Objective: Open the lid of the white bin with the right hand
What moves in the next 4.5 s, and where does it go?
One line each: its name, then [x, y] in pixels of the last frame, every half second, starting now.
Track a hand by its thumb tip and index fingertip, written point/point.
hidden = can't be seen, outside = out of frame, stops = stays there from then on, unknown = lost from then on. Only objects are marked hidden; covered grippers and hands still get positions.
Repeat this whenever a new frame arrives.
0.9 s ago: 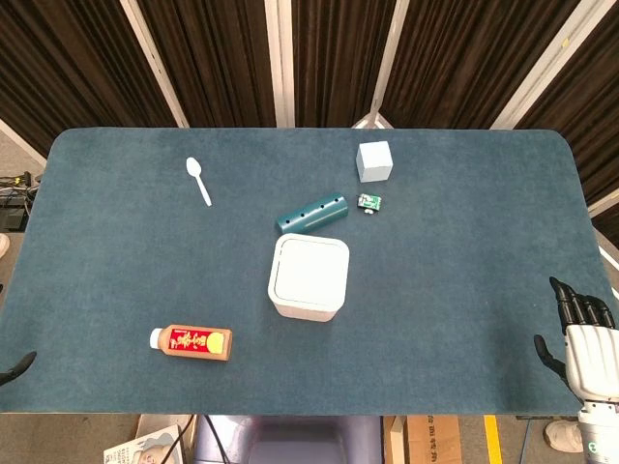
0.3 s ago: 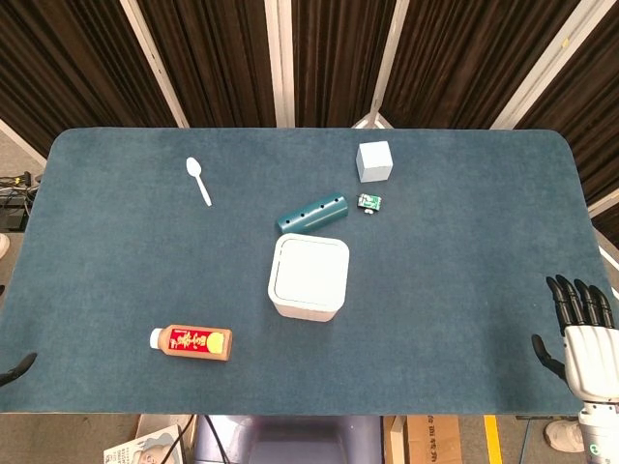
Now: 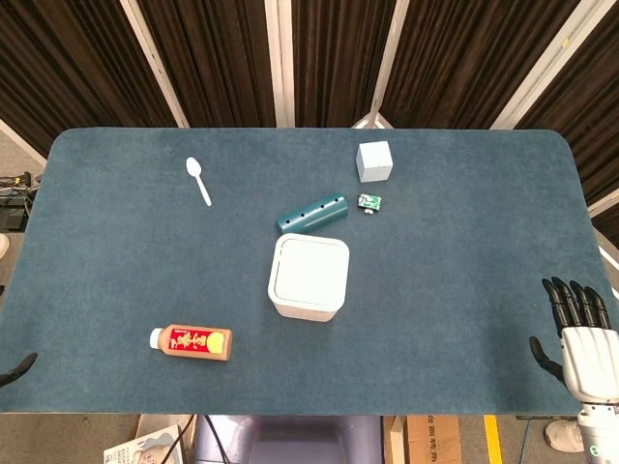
right robot hand: [532, 337]/[544, 279] [505, 333]/[508, 276] [460, 315]/[434, 270] [412, 317]/[380, 278] [375, 323]/[341, 289] [354, 327]/[321, 296] [351, 321]/[319, 289] [370, 308]/[347, 267] [438, 295]/[443, 229] [515, 322]/[526, 265]

